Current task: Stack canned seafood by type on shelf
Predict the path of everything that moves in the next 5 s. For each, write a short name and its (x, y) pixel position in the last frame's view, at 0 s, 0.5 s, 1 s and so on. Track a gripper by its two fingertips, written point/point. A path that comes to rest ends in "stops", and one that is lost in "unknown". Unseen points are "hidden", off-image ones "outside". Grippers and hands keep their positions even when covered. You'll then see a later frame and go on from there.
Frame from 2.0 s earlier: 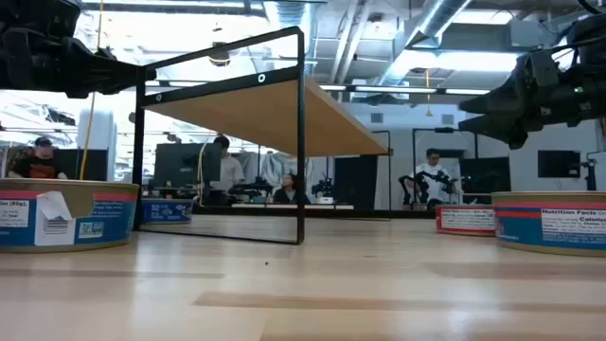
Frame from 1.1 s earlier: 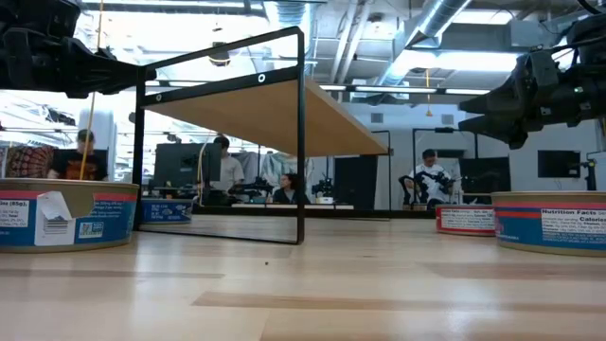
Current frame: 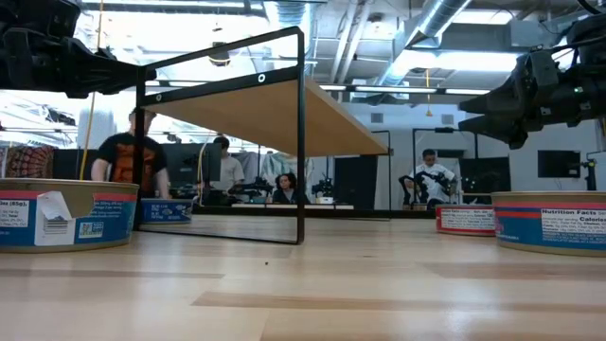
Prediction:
robot's left gripper: (158, 90)/(150, 90) (156, 84)/(146, 81) (152, 86)/(140, 77) (131, 88)/(114, 70) (137, 71)/(121, 51) (145, 67)/(133, 51) (147, 59)/(137, 39) (152, 85)/(147, 68) (150, 87)/(146, 69) (152, 57)/(142, 38) (140, 83)/(129, 67)
robot's right gripper: (459, 114)/(458, 131) (459, 114)/(458, 131) (459, 114)/(458, 131) (459, 113)/(458, 131) (458, 99)/(457, 123) (455, 107)/(460, 131) (437, 136)/(446, 150) (430, 144)/(434, 153) (436, 150)/(438, 161) (483, 153)/(478, 160) (518, 155)/(507, 160)

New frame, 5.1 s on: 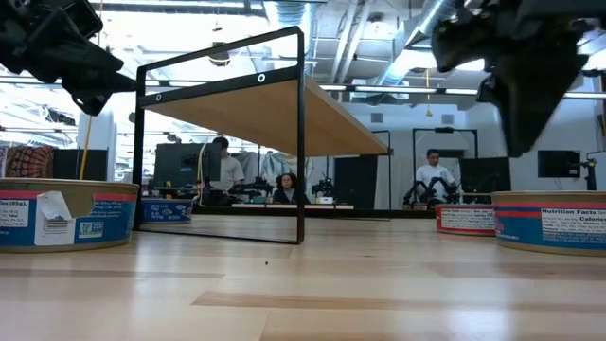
blue and pink seafood can: (561, 224) (561, 224) (561, 224) (562, 223) (602, 199) (601, 199) stops
red seafood can: (474, 220) (474, 220) (474, 220) (474, 220) (474, 220) (474, 220) (472, 220) (469, 220) (461, 219) stops
robot's left gripper: (140, 85)/(129, 69) (131, 99)/(119, 83) (131, 100)/(120, 85) (131, 100)/(120, 84) (131, 100)/(120, 85) (130, 100)/(119, 84) (130, 103)/(119, 88) (127, 110)/(116, 96) (122, 109)/(110, 93) (122, 110)/(111, 94) (125, 110)/(114, 96)
robot's right gripper: (528, 150)/(518, 156) (604, 189)/(579, 182) outside/(591, 166) outside outside outside (575, 93)/(516, 113) outside/(534, 156) outside/(555, 160) (602, 113)/(597, 108) (597, 120)/outside

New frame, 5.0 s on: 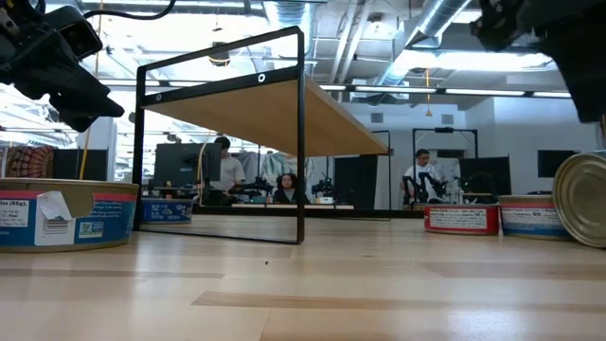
blue and pink seafood can: (597, 199) (597, 199) (604, 198) (591, 186) (508, 137) (410, 81) (352, 75) (338, 87) (336, 90) (336, 93) (328, 89)
robot's left gripper: (125, 110)/(114, 96) (119, 109)/(107, 93) (128, 105)/(118, 89) (145, 76)/(131, 56) (144, 17)/outside (224, 24)/(222, 15) (254, 59)/(254, 55) (259, 52)/(259, 49) (260, 49)/(260, 43) (259, 49)/(257, 40) (255, 51)/(251, 41)
robot's right gripper: (597, 120)/outside outside outside outside (516, 121)/(512, 120) (400, 70)/(404, 60) (349, 81)/(352, 68) (330, 87)/(332, 74) (315, 71)/(319, 66) (385, 79)/(389, 79) (357, 102)/(359, 104)

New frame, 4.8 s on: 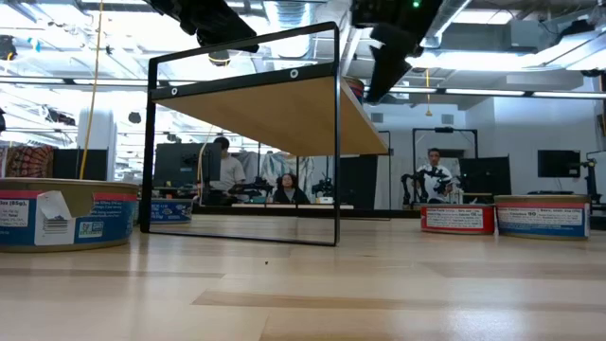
blue and pink seafood can: (336, 93) (315, 84) (294, 75) (276, 68) stops
blue and pink seafood can: (542, 217) (542, 217) (542, 217) (542, 217) (542, 217) (544, 217) (551, 219) (553, 222) (553, 223) (554, 223) (574, 213)
robot's left gripper: (260, 49)/(258, 39) (248, 54)/(241, 42) (249, 53)/(243, 39) (238, 25)/(228, 8) (205, 8)/outside (191, 9)/outside (191, 11)/outside (192, 10)/outside (197, 29)/(184, 9) (200, 12)/outside (198, 11)/outside
robot's right gripper: (370, 103)/(376, 100) (344, 91)/(354, 90) (325, 75)/(329, 85) (390, 83)/(391, 89) (473, 164)/(465, 164) (555, 196)/(538, 190) (570, 194)/(546, 189) (533, 166)/(520, 168) (569, 180)/(560, 182) (565, 201)/(562, 204) (585, 227)/(585, 227)

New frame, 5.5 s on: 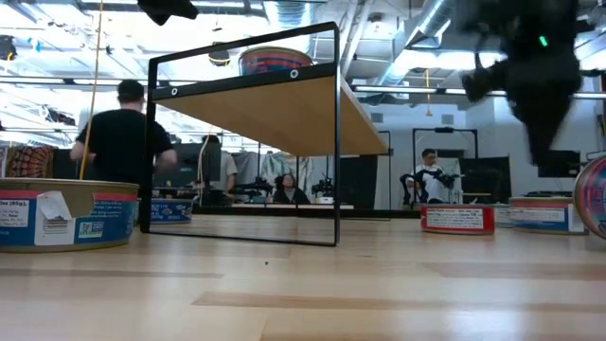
blue and pink seafood can: (604, 197) (604, 198) (604, 198) (604, 198) (601, 198) (601, 198) (601, 196) (536, 126) (403, 32) (321, 1) (297, 1)
robot's left gripper: (199, 14)/outside (203, 15)/outside (210, 8)/outside (214, 17)/outside (206, 26)/(193, 7) (202, 25)/(184, 3) (201, 25)/(184, 3) (213, 6)/outside (222, 18)/outside outside outside
robot's right gripper: (542, 166)/(542, 167) (593, 118)/(567, 133) outside/(604, 143) outside/(597, 160) outside/(589, 167) outside outside (604, 140)/(568, 139) outside/(391, 8) outside outside

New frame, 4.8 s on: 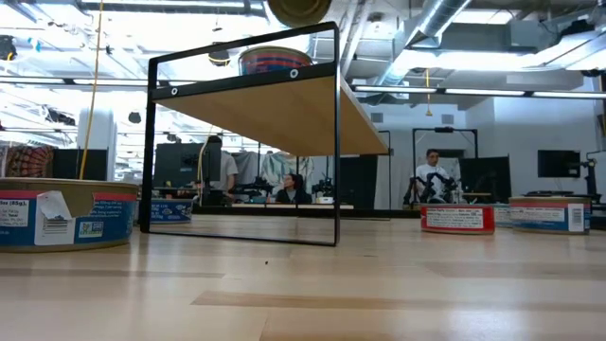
blue and pink seafood can: (276, 68) (276, 68) (276, 68) (279, 68) (282, 68) (284, 69) stops
blue and pink seafood can: (299, 1) (295, 1) (290, 0) (291, 11) (294, 25) (294, 30) (290, 30) (290, 33) (291, 35) stops
robot's left gripper: outside outside outside (268, 11)/(260, 17) (293, 29)/(284, 43) (288, 34)/(278, 51) (288, 36)/(275, 54) (285, 40)/(271, 56) (283, 37)/(269, 49) (292, 47)/(274, 57) outside

